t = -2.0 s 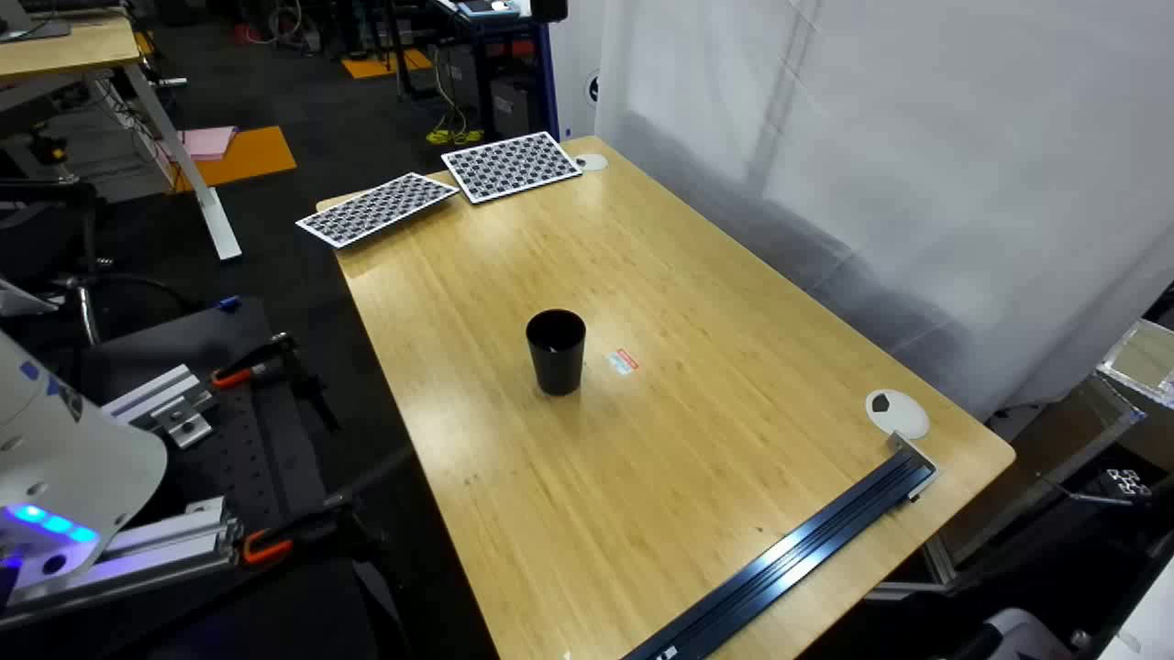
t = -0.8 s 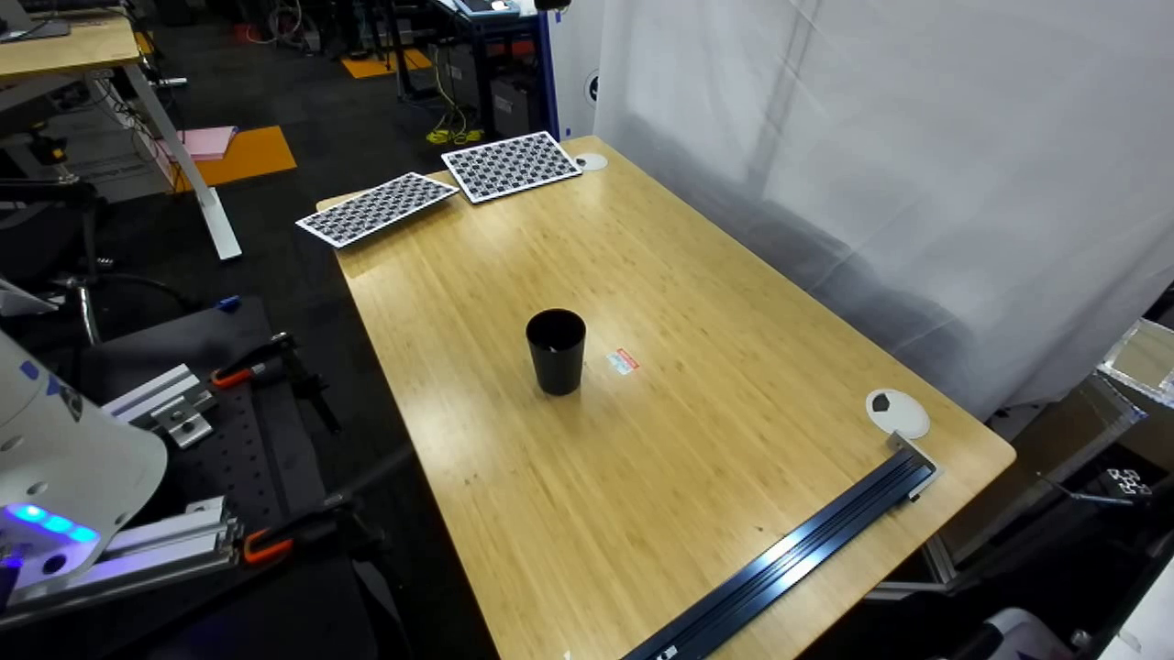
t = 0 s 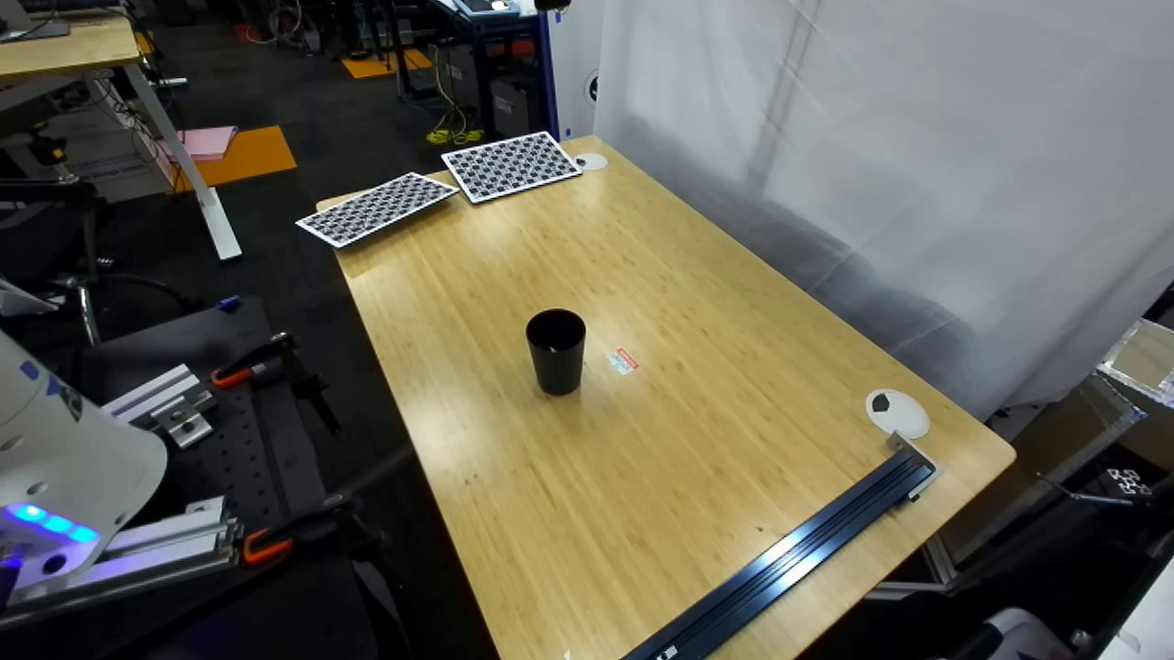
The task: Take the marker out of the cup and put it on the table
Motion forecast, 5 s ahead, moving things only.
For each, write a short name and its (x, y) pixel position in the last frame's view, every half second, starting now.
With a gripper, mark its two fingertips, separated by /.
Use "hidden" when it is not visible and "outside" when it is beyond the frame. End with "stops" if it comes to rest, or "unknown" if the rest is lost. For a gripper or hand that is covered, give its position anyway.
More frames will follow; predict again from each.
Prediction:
gripper: (565, 2)/outside (565, 2)/outside (565, 2)/outside (565, 21)/(481, 5) (591, 53)/(507, 38) (647, 48)/(574, 34) (660, 101)/(597, 77) (639, 147)/(582, 114) (634, 160)/(581, 126) (646, 217)/(601, 182) (626, 259)/(590, 221)

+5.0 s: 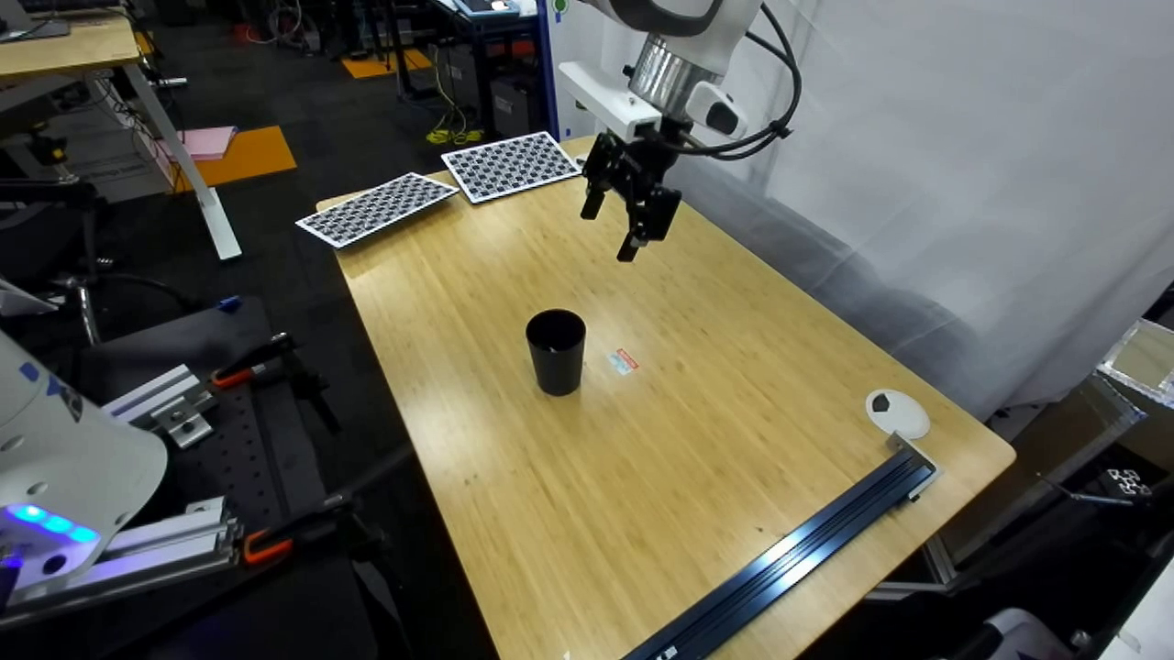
gripper: (626, 259)/(590, 221) (615, 261)/(580, 222) (615, 261)/(580, 223) (587, 283)/(554, 244) (546, 327)/(517, 286) (539, 335)/(509, 294) (542, 334)/(509, 296) (547, 346)/(513, 309) (556, 352)/(527, 323) (558, 347)/(535, 325) (557, 337)/(535, 320)

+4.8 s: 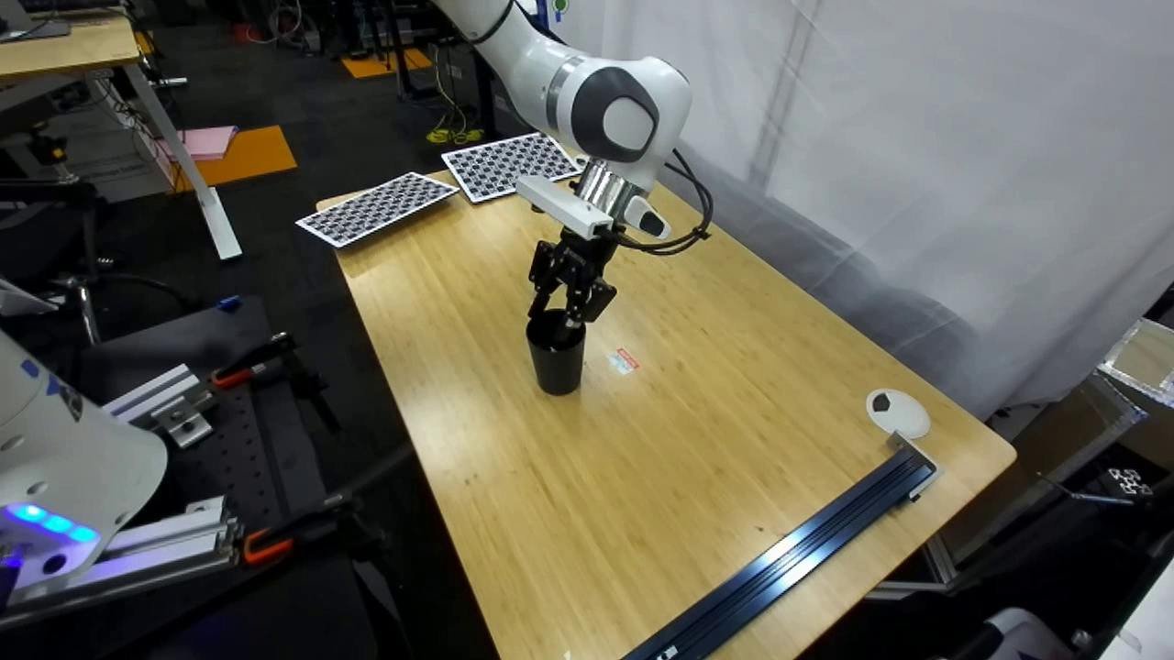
gripper: (559, 339)/(535, 319) (558, 339)/(536, 322) (556, 340)/(537, 326) (555, 348)/(533, 333) (550, 352)/(535, 341) (554, 351)/(535, 337) (554, 354)/(534, 340) (556, 349)/(536, 337) (558, 354)/(537, 342) (551, 357)/(541, 351) (552, 356)/(543, 351)

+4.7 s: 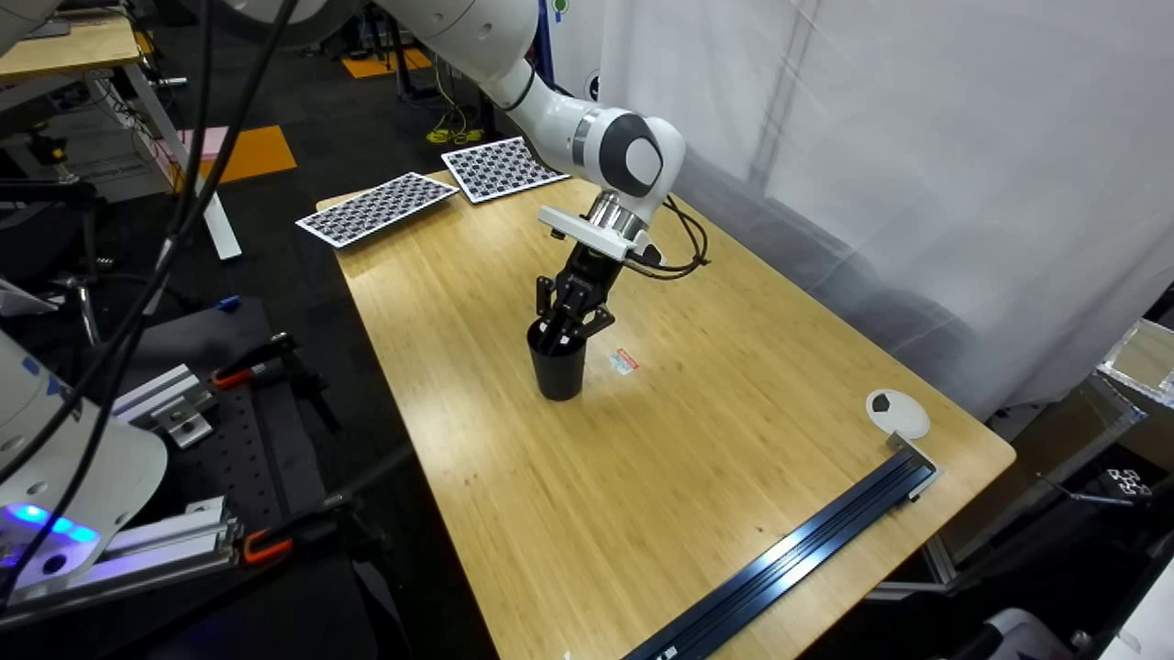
black and white marker: hidden hidden hidden (578, 313) (583, 265) (570, 233) (569, 233) (544, 257) (534, 263) (535, 284) (531, 286)
gripper: (551, 357)/(542, 352) (558, 352)/(549, 347) (570, 326)/(561, 321) (572, 307)/(562, 302) (579, 254)/(569, 250) (559, 221)/(549, 217) (565, 228)/(556, 224) (535, 252)/(526, 249) (526, 266)/(517, 263) (529, 299)/(521, 296) (524, 288)/(515, 285)

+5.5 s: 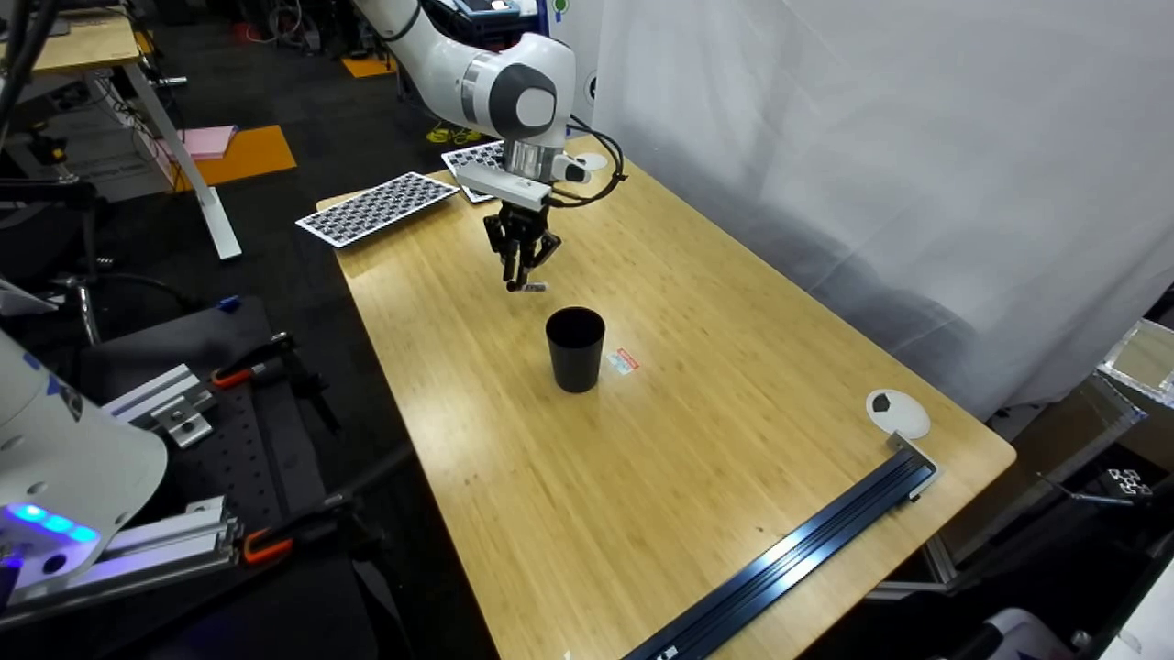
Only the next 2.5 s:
black and white marker: (525, 288) (528, 315) stops
gripper: (520, 284)/(509, 280) (533, 285)/(499, 272) (550, 283)/(506, 266) (556, 264)/(511, 244) (543, 269)/(500, 238) (542, 268)/(498, 237)

